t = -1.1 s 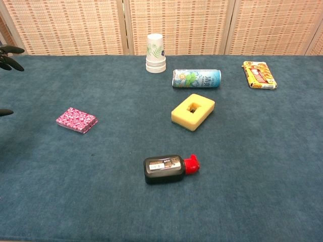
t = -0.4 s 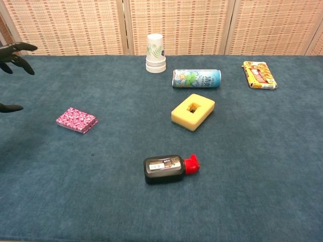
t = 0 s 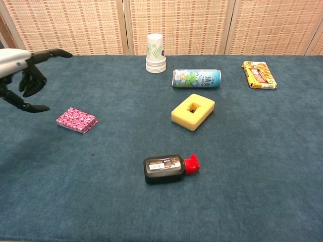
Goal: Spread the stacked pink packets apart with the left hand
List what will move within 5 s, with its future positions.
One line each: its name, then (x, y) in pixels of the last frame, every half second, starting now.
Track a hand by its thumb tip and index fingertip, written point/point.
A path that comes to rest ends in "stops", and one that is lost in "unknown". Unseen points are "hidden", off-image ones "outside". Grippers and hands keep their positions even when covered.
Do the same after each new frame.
pink patterned packet: (77, 119) (77, 119) (77, 119) (77, 119) (77, 119) (77, 119) (77, 118) (75, 116) (51, 109) (14, 113) (5, 118)
left robot hand: (49, 109)/(72, 55) (75, 111)/(101, 85) (79, 120)/(111, 93) (75, 124)/(104, 100) (74, 128)/(99, 107) (74, 128)/(91, 114) (72, 128)/(88, 113) (69, 127)/(84, 111) (47, 120)/(63, 104) (12, 124)/(25, 107) (0, 128)/(16, 106)

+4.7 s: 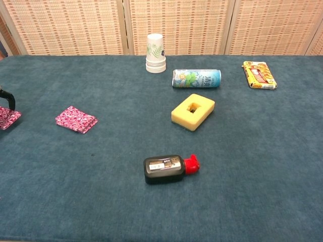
pink patterned packet: (2, 117) (7, 119) stops
pink patterned packet: (76, 119) (76, 119) (76, 119) (76, 119) (76, 119) (76, 119) (77, 119) (77, 119) (66, 115) (41, 114) (12, 124)
left robot hand: (0, 128)/(12, 110) (0, 128)/(19, 103) (16, 124)/(40, 96) (48, 120)/(74, 93) (57, 126)/(81, 101) (66, 130)/(86, 109) (70, 130)/(87, 112) (74, 130)/(87, 113) (64, 126)/(78, 109) (39, 127)/(55, 109) outside

